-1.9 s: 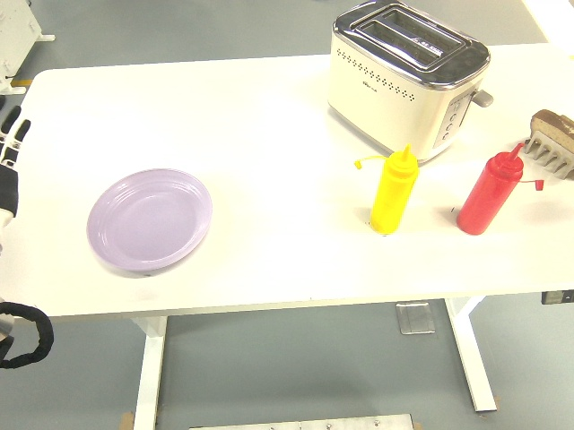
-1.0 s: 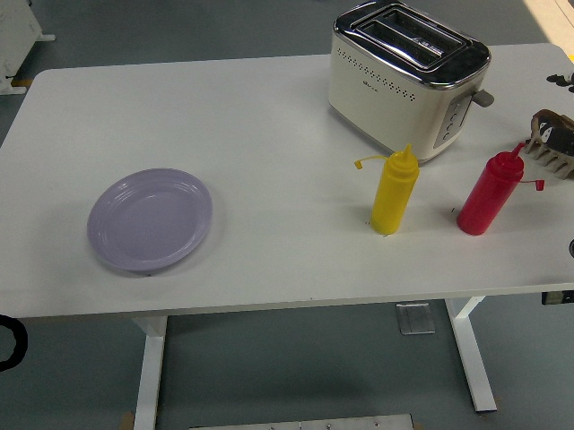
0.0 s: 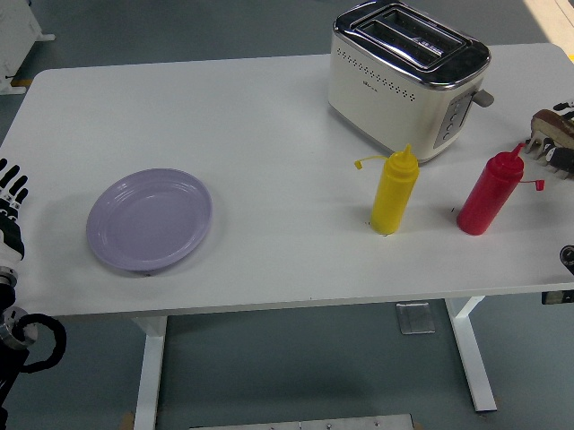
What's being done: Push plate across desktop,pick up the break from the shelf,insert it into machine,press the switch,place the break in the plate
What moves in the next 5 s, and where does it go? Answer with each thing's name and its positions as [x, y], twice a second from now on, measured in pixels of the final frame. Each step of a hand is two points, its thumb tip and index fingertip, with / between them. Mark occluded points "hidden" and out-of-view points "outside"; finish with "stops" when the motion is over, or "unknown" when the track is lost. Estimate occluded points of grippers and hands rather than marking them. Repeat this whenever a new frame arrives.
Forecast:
purple plate: [150, 219] [150, 219] [164, 218] [192, 223] [220, 227] [243, 232] [255, 237] stops
slice of brown bread: [555, 136] [555, 136] [554, 135] [552, 130] [552, 123] [549, 111] [544, 90] [551, 60] [563, 25] [550, 6] [492, 1]
left robot hand: [0, 159]/[4, 160] [37, 160]/[61, 164] [74, 159]/[106, 164] [110, 159]/[143, 166] [137, 155]/[171, 163] [159, 152]/[194, 162] [169, 150]/[206, 161] [163, 145]/[202, 156] [126, 138]/[167, 146] [23, 136]/[68, 123] [0, 142]/[19, 123]
right robot hand: [546, 141]/[554, 107] [551, 134]/[556, 111] [553, 128]/[555, 110] [557, 120]/[559, 104] [562, 109]/[564, 94] [564, 94]/[568, 81] [564, 71]/[568, 59] [570, 42]/[571, 30] outside outside outside

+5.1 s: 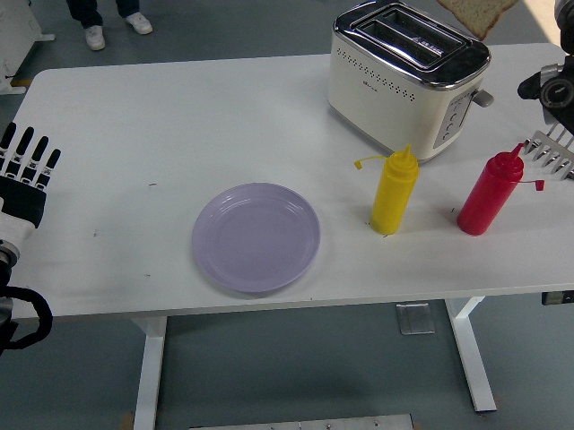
slice of brown bread: [478, 1] [426, 2] [408, 9] [415, 14] [408, 12] [408, 15] [404, 25] [402, 33] [401, 41] stops
left robot hand: [0, 143]/[13, 125] [0, 152]/[28, 119] [0, 153]/[32, 115] [0, 154]/[34, 115] [0, 153]/[39, 118] [0, 152]/[42, 119] [0, 152]/[40, 119] [0, 151]/[42, 121] [0, 143]/[48, 125] [1, 135]/[54, 128] [4, 136]/[58, 130]
right robot hand: outside outside outside outside outside outside [404, 0]/[414, 0] [404, 10]/[413, 2] [398, 24]/[408, 12] [395, 25]/[406, 6] [404, 0]/[418, 0]

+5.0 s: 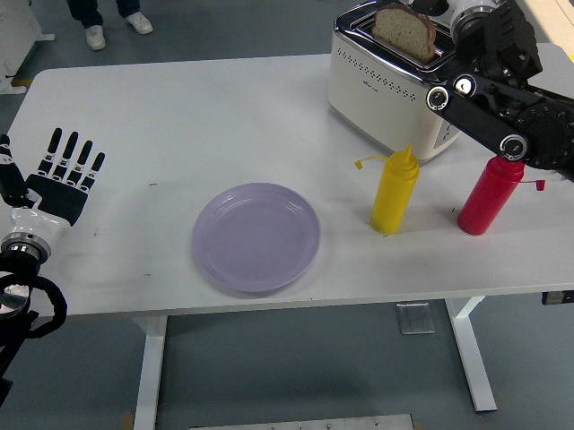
slice of brown bread: [402, 43] [402, 43] [402, 43] [402, 43] [400, 51] [397, 63] [396, 65] [398, 49] stops
gray toaster lever: hidden [483, 99] [483, 99] [483, 99] [479, 107] [473, 120] [472, 123] [481, 103] stops
left robot hand: [4, 136]/[58, 130] [3, 139]/[58, 130] [16, 141]/[71, 132] [21, 142]/[75, 133] [25, 142]/[79, 134] [26, 142]/[80, 133] [28, 142]/[82, 133] [29, 142]/[82, 133] [31, 142]/[85, 134] [36, 143]/[89, 136] [40, 143]/[93, 137]
right robot hand: [404, 0]/[418, 0] outside [531, 31]/[513, 30] [505, 83]/[487, 80] [488, 112]/[472, 106] [481, 125]/[465, 120] [471, 133]/[456, 126] [486, 86]/[473, 75] [494, 26]/[477, 19] [439, 13]/[442, 0] [395, 3]/[403, 0]

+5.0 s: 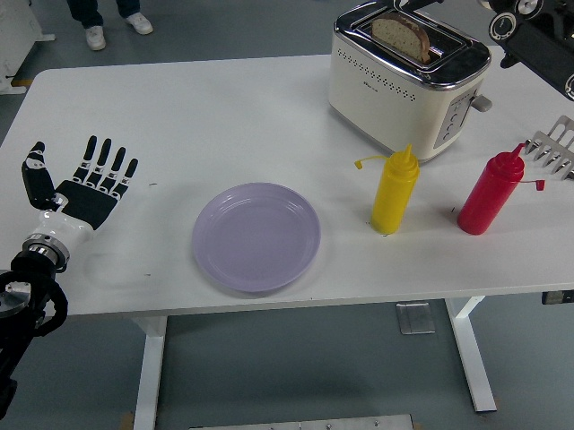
slice of brown bread: [398, 49] [398, 49] [398, 49] [399, 49] [400, 45] [404, 32] [413, 12] [401, 2] [344, 19] [267, 122] [238, 215]
left robot hand: [40, 143]/[93, 137] [42, 142]/[95, 136] [42, 141]/[95, 136] [43, 143]/[96, 137] [41, 144]/[94, 139] [40, 147]/[92, 142] [41, 151]/[92, 144] [41, 151]/[92, 143] [40, 151]/[92, 143] [34, 150]/[86, 142] [27, 146]/[81, 139]
right robot hand: [395, 3]/[403, 0] [367, 20]/[384, 0] [377, 36]/[392, 6] [382, 38]/[395, 10] [390, 31]/[400, 10] [393, 20]/[404, 7] outside outside [336, 0]/[343, 0] [262, 82]/[265, 60] [225, 174]/[225, 151]

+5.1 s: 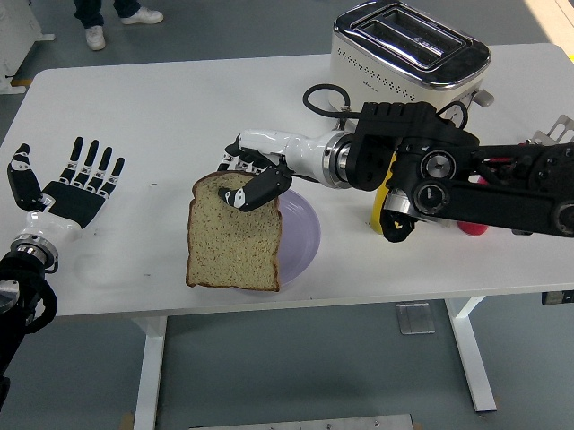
slice of brown bread: [235, 232] [231, 236] [231, 226] [236, 231] [239, 236] [245, 240] [244, 239] [241, 236] [242, 236] [248, 238] [248, 239]
right robot hand: [221, 192]/[220, 170] [217, 202]/[215, 180] [219, 192]/[218, 171] [226, 196]/[225, 177] [231, 202]/[229, 183] [236, 206]/[233, 186] [239, 204]/[238, 184] [239, 202]/[237, 180] [238, 187]/[233, 175] [271, 101]/[263, 90] [316, 13]/[303, 4]

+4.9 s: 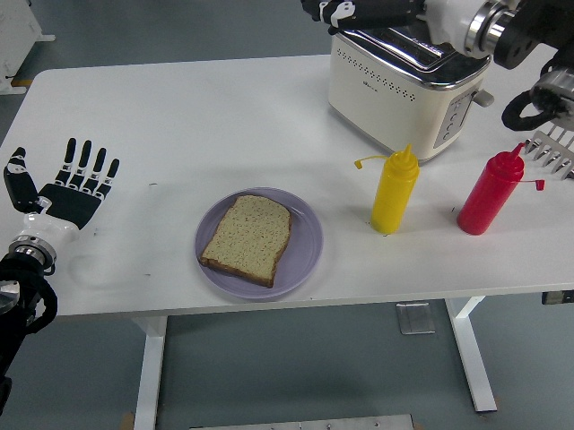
left robot hand: [21, 149]/[72, 140] [17, 148]/[69, 137] [24, 140]/[77, 128] [20, 116]/[76, 103] [15, 97]/[73, 82] [15, 94]/[74, 78] [16, 95]/[75, 80] [23, 97]/[82, 82] [26, 94]/[86, 80] stops
right robot hand: [316, 13]/[303, 4] outside [572, 0]/[545, 0] [563, 14]/[527, 21] [555, 33]/[520, 39] [556, 35]/[519, 41] [548, 39]/[512, 46] [554, 39]/[518, 45] [557, 35]/[521, 42] stops

